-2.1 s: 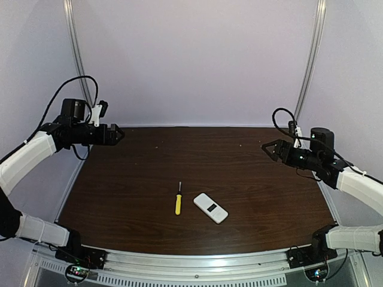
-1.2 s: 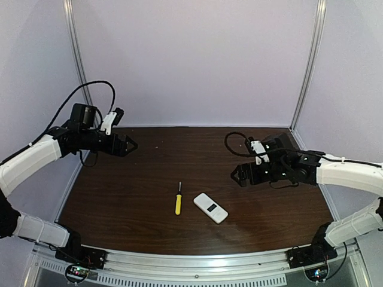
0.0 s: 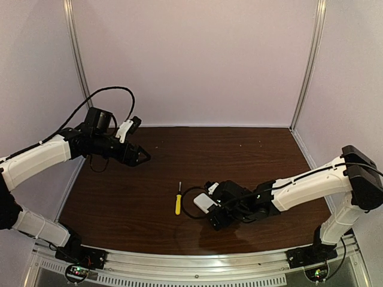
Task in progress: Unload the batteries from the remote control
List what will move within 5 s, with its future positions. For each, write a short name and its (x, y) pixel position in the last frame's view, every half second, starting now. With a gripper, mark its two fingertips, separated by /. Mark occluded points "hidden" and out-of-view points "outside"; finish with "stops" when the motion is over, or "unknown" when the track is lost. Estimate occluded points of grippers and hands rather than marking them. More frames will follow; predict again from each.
white remote control: (211, 208) (211, 208) (211, 208) (210, 208) (212, 206) (209, 189) (205, 171) (201, 158) (194, 156) (187, 161) (187, 160)
white battery cover: hidden hidden hidden hidden hidden hidden hidden (211, 168) (205, 166) (199, 170) (198, 169)
left gripper: (150, 158)/(150, 156) (153, 161)/(152, 159) (153, 162)/(153, 160) (154, 161)/(153, 158) (155, 142)/(155, 140) (163, 145)/(162, 143) (171, 149)/(169, 147) (177, 152)/(175, 150) (181, 154)/(178, 152) (182, 154)/(180, 154) (182, 155)/(181, 155)
right gripper: (211, 221)/(225, 212) (211, 222)/(226, 212) (212, 221)/(225, 212) (213, 220)/(225, 211) (215, 217)/(227, 208) (212, 202)/(224, 192) (208, 186)/(221, 176) (203, 174)/(217, 163) (196, 172)/(211, 160) (190, 176)/(204, 164) (190, 175)/(204, 163)

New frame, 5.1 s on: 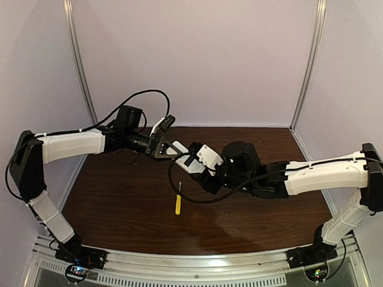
white remote control: (187, 160) (186, 161) (185, 163) (182, 157) (188, 143) (193, 131) (190, 135) (187, 138) stops
white battery cover: (198, 169) (196, 170) (196, 172) (195, 168) (202, 151) (208, 138) (205, 140) (202, 143) stops
left gripper: (183, 155)/(181, 155) (183, 156)/(181, 157) (183, 159)/(181, 160) (180, 154)/(178, 154) (185, 139)/(184, 141) (189, 128)/(188, 130) (186, 131)/(185, 134) (183, 135)/(182, 138) stops
right gripper: (190, 175)/(204, 163) (189, 176)/(203, 164) (186, 181)/(200, 160) (199, 161)/(205, 160) (209, 146)/(214, 146) (215, 134)/(220, 135) (205, 136)/(211, 141) (196, 139)/(202, 147) (192, 139)/(197, 145) (191, 138)/(194, 143) (191, 138)/(194, 143)

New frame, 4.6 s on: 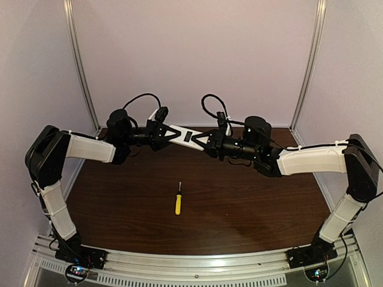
white remote control: (186, 138) (186, 138) (185, 138) (185, 139) (185, 142) (185, 146) stops
white battery cover: (200, 142) (200, 142) (200, 142) (200, 142) (200, 146) (200, 150) stops
left gripper: (181, 133)/(181, 136) (181, 134)/(181, 137) (181, 134)/(181, 137) (180, 135)/(180, 138) (181, 139)/(180, 141) (181, 142)/(181, 145) stops
right gripper: (191, 138)/(194, 143) (191, 138)/(194, 143) (191, 138)/(194, 143) (192, 138)/(199, 147) (193, 140)/(201, 149) (195, 143)/(203, 151) (193, 146)/(201, 152) (193, 149)/(200, 153) stops

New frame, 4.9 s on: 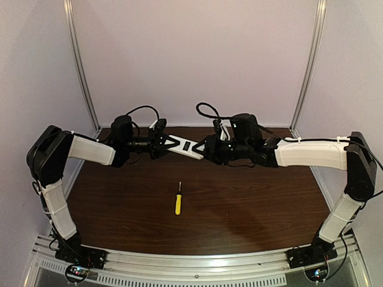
white remote control: (184, 146) (185, 146) (185, 147) (185, 148) (186, 148) (186, 148) (185, 147) (185, 146) (185, 144) (196, 159) (206, 165)
white battery cover: (198, 151) (199, 151) (200, 152) (204, 153) (206, 153) (208, 152) (211, 161) (205, 180) (208, 191) stops
left gripper: (180, 143)/(180, 146) (181, 143)/(180, 146) (181, 143)/(180, 146) (181, 144)/(181, 147) (181, 144)/(181, 147) (182, 144)/(181, 147) (181, 143)/(180, 146) (181, 142)/(180, 145) (181, 139)/(180, 142) (193, 155)/(191, 158) (203, 162)/(202, 165)
right gripper: (191, 149)/(198, 153) (193, 149)/(199, 153) (194, 150)/(200, 154) (198, 152)/(202, 155) (199, 153)/(203, 155) (201, 154)/(204, 156) (206, 157)/(208, 158) (211, 161)/(213, 162) (212, 158)/(215, 158) (222, 157)/(225, 158) (237, 155)/(241, 156)

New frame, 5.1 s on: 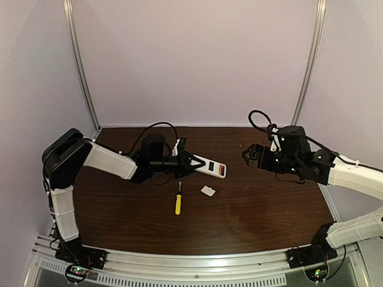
white remote control: (208, 166) (213, 159) (204, 161) (200, 164) stops
yellow-handled screwdriver: (178, 200) (178, 200) (178, 200) (178, 200) (178, 200) (178, 200) (178, 200) (178, 200) (178, 200) (176, 194) (173, 187)
left gripper: (206, 163)/(205, 166) (211, 157)/(210, 160) (202, 158)/(201, 161) (199, 159)/(196, 163) (192, 158)/(189, 160) (179, 166)/(178, 162) (183, 185)/(181, 180) (184, 194)/(178, 191) (181, 193)/(177, 192) (179, 186)/(176, 185) (178, 179)/(175, 178)
right gripper: (242, 154)/(246, 155) (245, 158)/(250, 159) (245, 158)/(249, 159) (245, 158)/(249, 159) (245, 159)/(249, 160) (246, 161)/(250, 162) (244, 164)/(248, 164) (244, 164)/(248, 164) (244, 165)/(249, 165) (242, 165)/(247, 165) (240, 165)/(246, 165)

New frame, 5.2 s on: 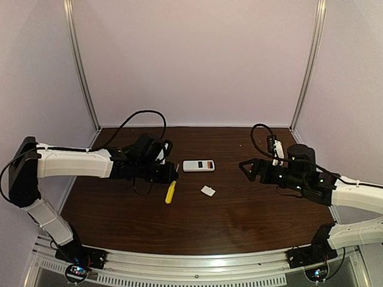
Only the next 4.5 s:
yellow-handled screwdriver: (172, 185) (171, 180) (178, 171) (181, 165) (183, 163) (184, 162) (187, 160) (199, 156) (194, 178) (192, 187)
left gripper: (177, 177)/(175, 175) (175, 171)/(174, 169) (179, 160)/(178, 158) (182, 154)/(181, 152) (184, 151)/(183, 149) (184, 150)/(182, 149) (183, 151)/(182, 149) (179, 154)/(179, 151) (173, 160)/(175, 155) (175, 169)/(179, 162)
right gripper: (239, 165)/(245, 164) (212, 179)/(221, 175) (197, 182)/(210, 174) (192, 178)/(205, 170) (180, 172)/(193, 166) (179, 170)/(190, 166) (187, 170)/(193, 167) (200, 166)/(206, 162) (199, 188)/(204, 183) (196, 195)/(201, 190)

